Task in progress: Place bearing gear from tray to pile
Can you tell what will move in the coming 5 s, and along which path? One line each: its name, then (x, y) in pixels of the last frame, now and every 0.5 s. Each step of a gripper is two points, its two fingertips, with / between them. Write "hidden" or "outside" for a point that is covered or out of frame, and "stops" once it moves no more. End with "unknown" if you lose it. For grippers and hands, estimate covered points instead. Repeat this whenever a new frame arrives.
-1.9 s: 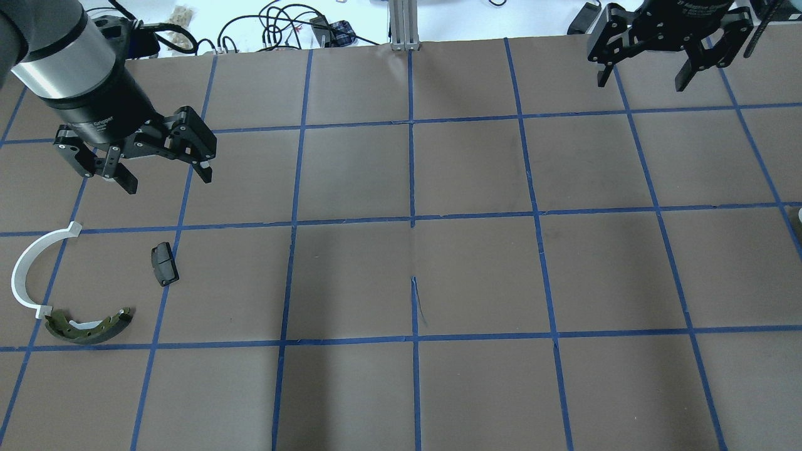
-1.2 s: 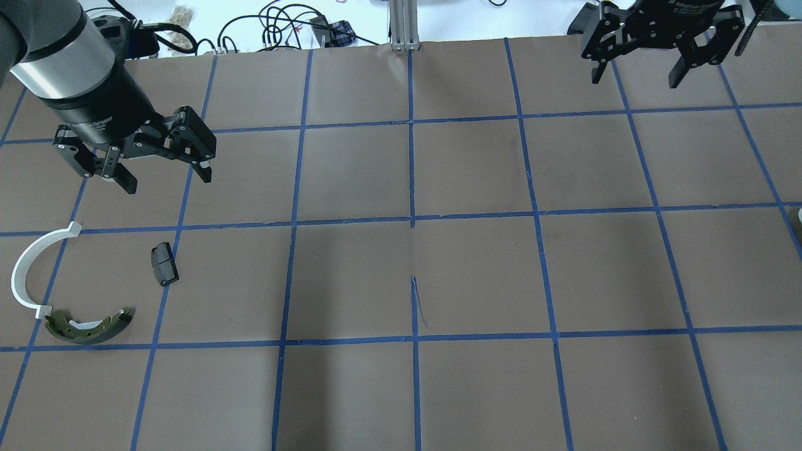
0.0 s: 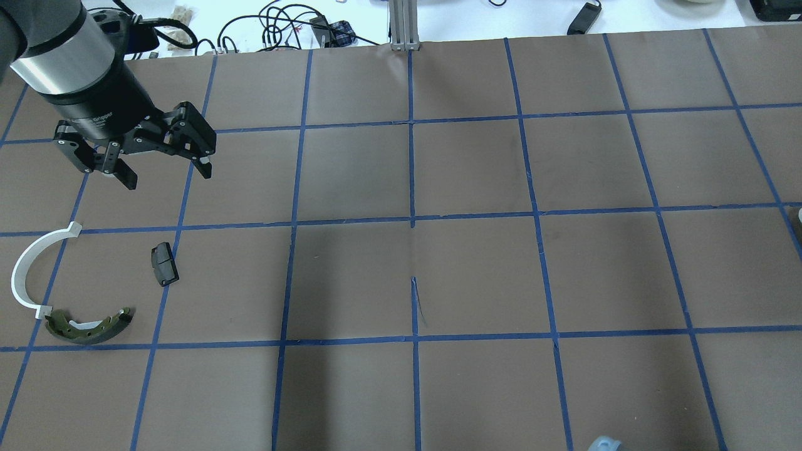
small black bearing gear: hidden hidden hidden hidden hidden hidden hidden hidden (713, 181) (569, 183) (441, 210)
robot's right gripper: outside outside outside outside outside outside outside outside (711, 181)/(725, 179) (560, 180)/(574, 182) (432, 209)/(444, 212)

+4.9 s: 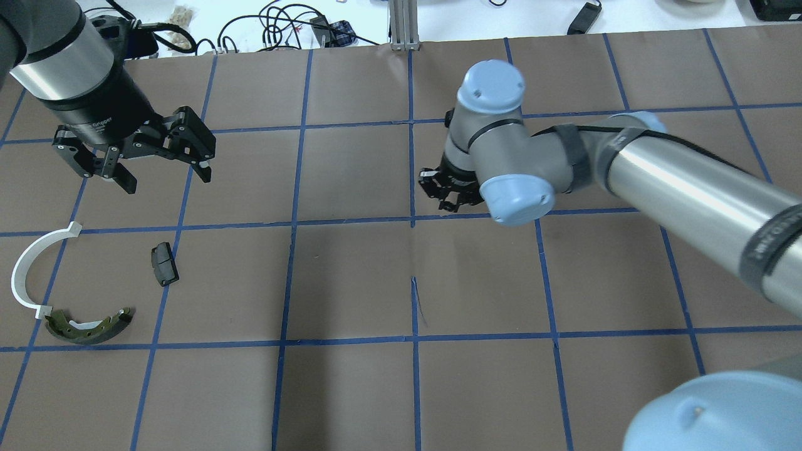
small black bearing gear: (449, 207) (406, 227) (402, 229) (401, 229) (401, 229) (399, 229) (397, 229) (396, 228) (396, 227) (364, 216) (323, 201)
robot's left gripper: (140, 189)/(208, 178) (140, 188)/(208, 178) (141, 188)/(208, 178) (179, 177)/(242, 168) (271, 177)/(327, 172) (331, 184)/(381, 179) (374, 207)/(420, 202) (377, 226)/(418, 224) (384, 230)/(410, 229) (383, 219)/(394, 219) (300, 197)/(311, 197)
robot's right gripper: (447, 205)/(459, 207) (404, 219)/(419, 222) (474, 167)/(521, 175) (683, 159)/(740, 155) outside outside outside outside outside outside outside

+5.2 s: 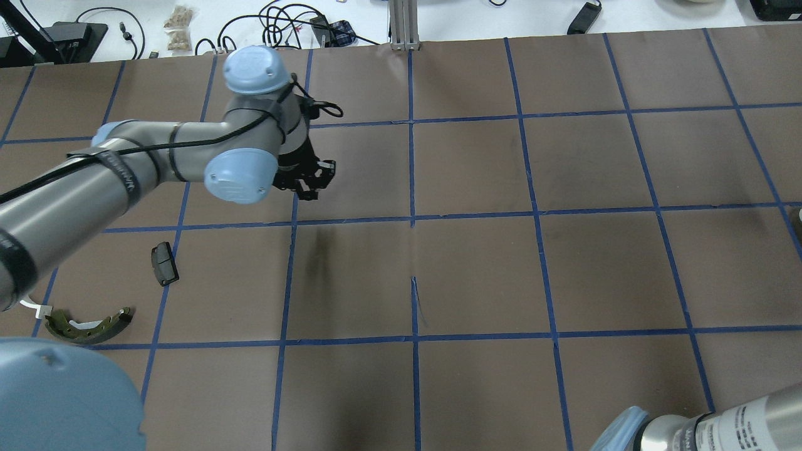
small black bearing gear: (307, 195) (156, 226) (121, 249) (127, 251) (127, 252) (124, 253) (122, 253) (122, 253) hidden hidden hidden
small black bearing gear: hidden (678, 169) (595, 168) (574, 171) (520, 180) (453, 192) (403, 200) stops
robot's left gripper: (254, 203)/(265, 203) (143, 227)/(155, 228) (119, 251)/(129, 251) (117, 241)/(138, 240) (121, 209)/(164, 211) (166, 192)/(211, 192) (206, 193)/(252, 190) (265, 193)/(311, 186) (343, 197)/(386, 186) (376, 203)/(417, 193) (389, 206)/(428, 195)
robot's right gripper: outside (661, 159)/(671, 159) (593, 160)/(604, 161) (579, 162)/(590, 163) (502, 182)/(512, 183) (413, 199)/(422, 202) (415, 163)/(452, 176) (549, 128)/(610, 136) (578, 135)/(645, 140) (573, 141)/(642, 146) (572, 140)/(640, 146)

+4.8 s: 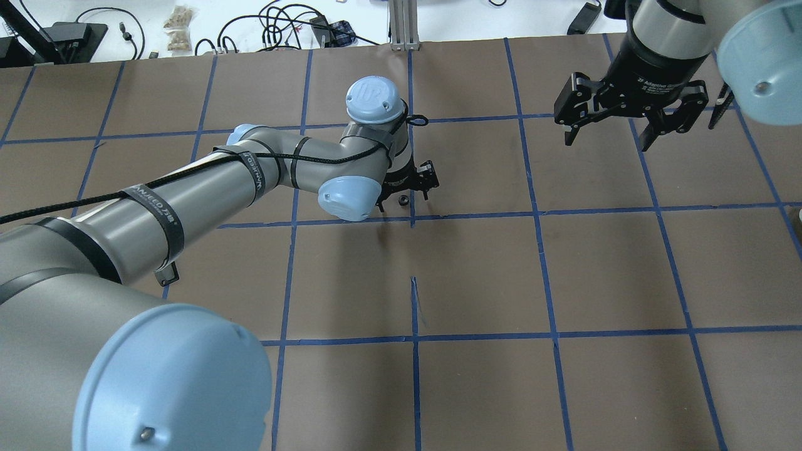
small black bearing gear: (403, 200) (403, 200) (398, 198) (328, 193) (243, 199) (159, 223) (134, 239) (134, 244) (139, 246) stops
robot's left gripper: (384, 207)/(423, 196) (397, 204)/(427, 196) (398, 200)/(408, 197) (343, 186)/(354, 185) (242, 199)/(253, 199) (158, 224)/(169, 224) (131, 243)/(142, 244) (119, 238)/(148, 239) (168, 183)/(215, 184) (242, 145)/(298, 142) (204, 127)/(270, 123)

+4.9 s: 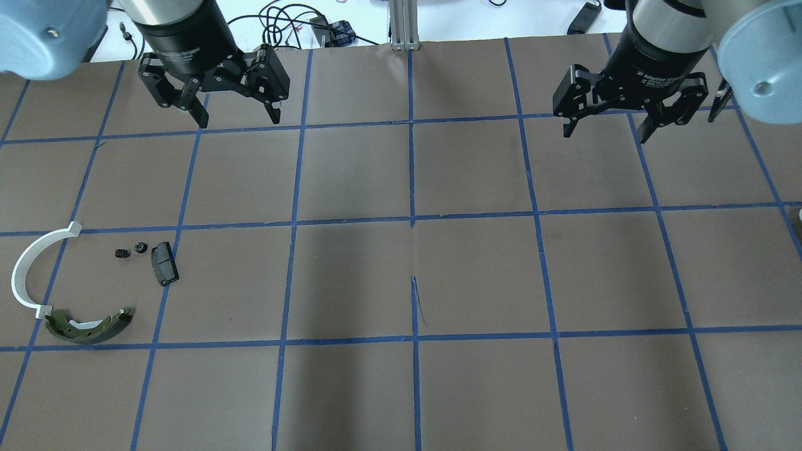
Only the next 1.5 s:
robot's left gripper: (212, 124)/(277, 120) (156, 139)/(222, 128) (154, 155)/(220, 143) (170, 159)/(235, 151)

